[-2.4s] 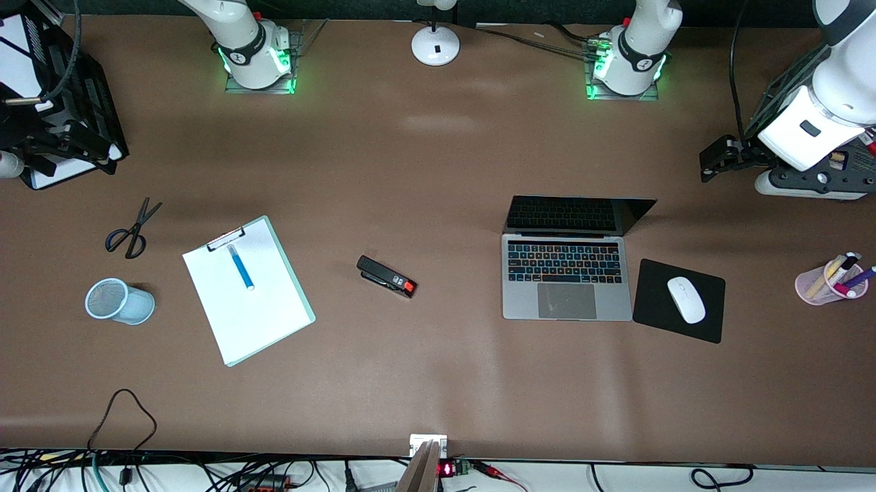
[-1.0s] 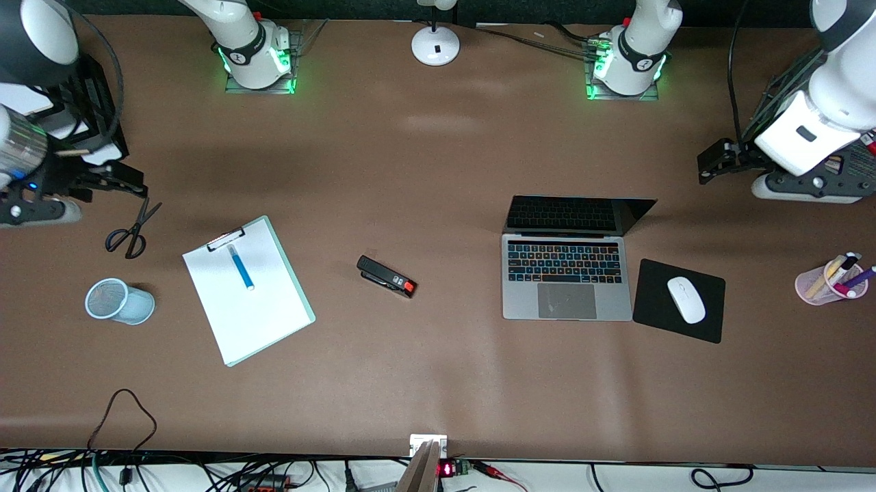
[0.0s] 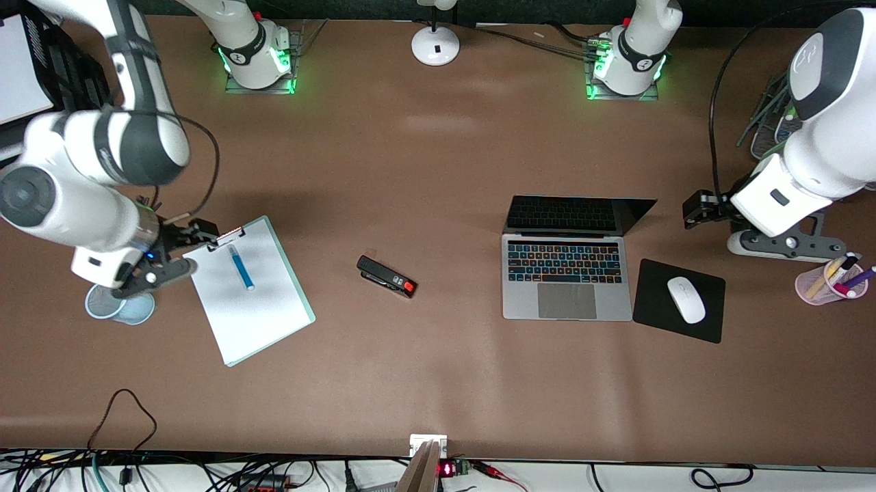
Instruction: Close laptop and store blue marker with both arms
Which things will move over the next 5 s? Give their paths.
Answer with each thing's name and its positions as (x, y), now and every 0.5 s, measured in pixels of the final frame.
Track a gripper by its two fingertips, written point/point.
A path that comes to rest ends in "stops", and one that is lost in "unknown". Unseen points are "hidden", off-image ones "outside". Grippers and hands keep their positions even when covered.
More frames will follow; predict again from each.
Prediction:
blue marker: (241, 267) hidden hidden hidden hidden hidden hidden hidden hidden (116, 303) (93, 303)
silver laptop: (569, 258) (569, 258) (569, 258) (569, 258) (569, 261) (568, 266) (568, 270) (567, 273) stops
robot's left gripper: (687, 224)/(733, 228) (693, 213)/(698, 213) (666, 194)/(667, 194) (607, 165)/(607, 165) (573, 166)/(573, 166) (569, 209)/(569, 209) (577, 233)/(577, 233) (575, 262)/(576, 262) (576, 287)/(576, 287) (566, 305)/(566, 305) (568, 307)/(568, 308)
robot's right gripper: (170, 261)/(212, 244) (218, 283)/(243, 267) (235, 290)/(251, 277) (241, 294)/(254, 283) (240, 293)/(251, 284) (243, 291)/(249, 286) (239, 297)/(245, 293) (204, 301)/(210, 296) (166, 302)/(173, 296) (123, 305)/(128, 297) (90, 309)/(95, 300)

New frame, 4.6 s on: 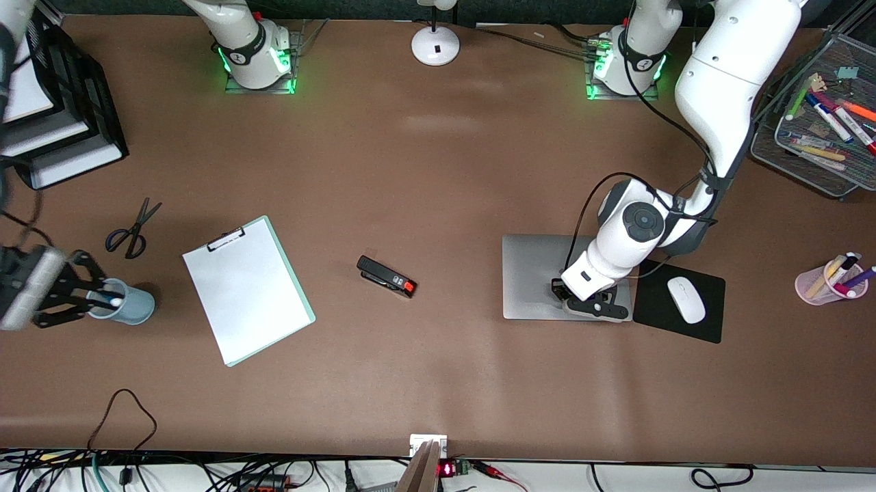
blue marker: (116, 303) (89, 303) (83, 299) (109, 286) (118, 299) stops
robot's left gripper: (565, 305)/(565, 306) (569, 308)/(569, 308) (571, 310)/(572, 310) (606, 292)/(608, 293) (634, 248)/(659, 252) (663, 223)/(717, 229) (691, 217)/(744, 226) (704, 188)/(759, 195) (702, 190)/(755, 197) (703, 198)/(755, 205) (719, 188)/(774, 194)
robot's right gripper: (115, 307)/(120, 298) (88, 308)/(92, 300) (80, 300)/(85, 292) (105, 286)/(109, 279) (93, 288)/(103, 267) (90, 288)/(104, 250) (99, 284)/(119, 249) (126, 271)/(158, 243) (137, 229)/(181, 210) (92, 183)/(144, 168) (75, 162)/(130, 152)

